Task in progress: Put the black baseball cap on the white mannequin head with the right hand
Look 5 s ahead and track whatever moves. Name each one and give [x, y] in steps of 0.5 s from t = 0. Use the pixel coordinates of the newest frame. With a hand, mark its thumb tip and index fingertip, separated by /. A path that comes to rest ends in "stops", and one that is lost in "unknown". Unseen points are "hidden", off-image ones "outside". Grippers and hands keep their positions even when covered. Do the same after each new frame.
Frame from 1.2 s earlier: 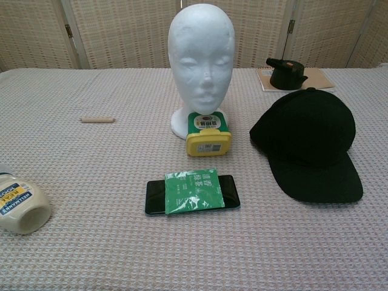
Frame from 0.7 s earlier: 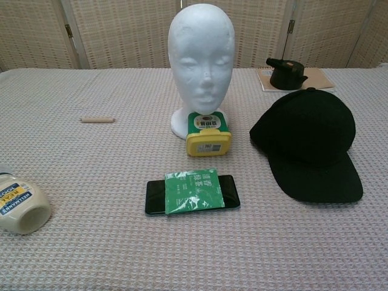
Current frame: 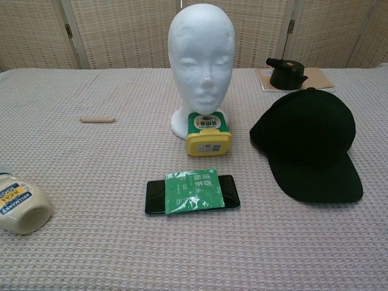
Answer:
black baseball cap: [309, 144] [309, 144] [309, 144] [309, 144] [305, 142] [302, 133] [307, 106] [325, 52] [302, 13] hidden [185, 0]
right robot hand: outside [372, 206]/[353, 169] [356, 215]/[319, 181] [335, 205]/[304, 180] [325, 191]/[304, 174] [326, 176]/[309, 158] [343, 140]/[336, 125] [365, 82]/[368, 70] outside outside [204, 15]/[190, 0]

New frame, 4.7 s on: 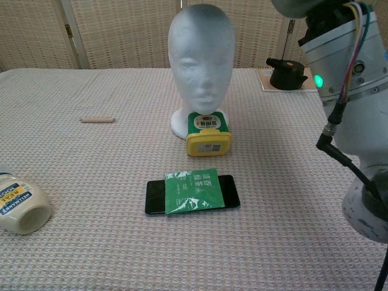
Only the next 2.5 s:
black baseball cap: hidden [185, 0] [177, 8] [197, 11] [198, 39] [201, 50]
right robot hand: outside [204, 15]/[190, 0] [195, 39]/[181, 15] [220, 41]/[208, 18] [225, 67]/[212, 41] [244, 87]/[219, 41]

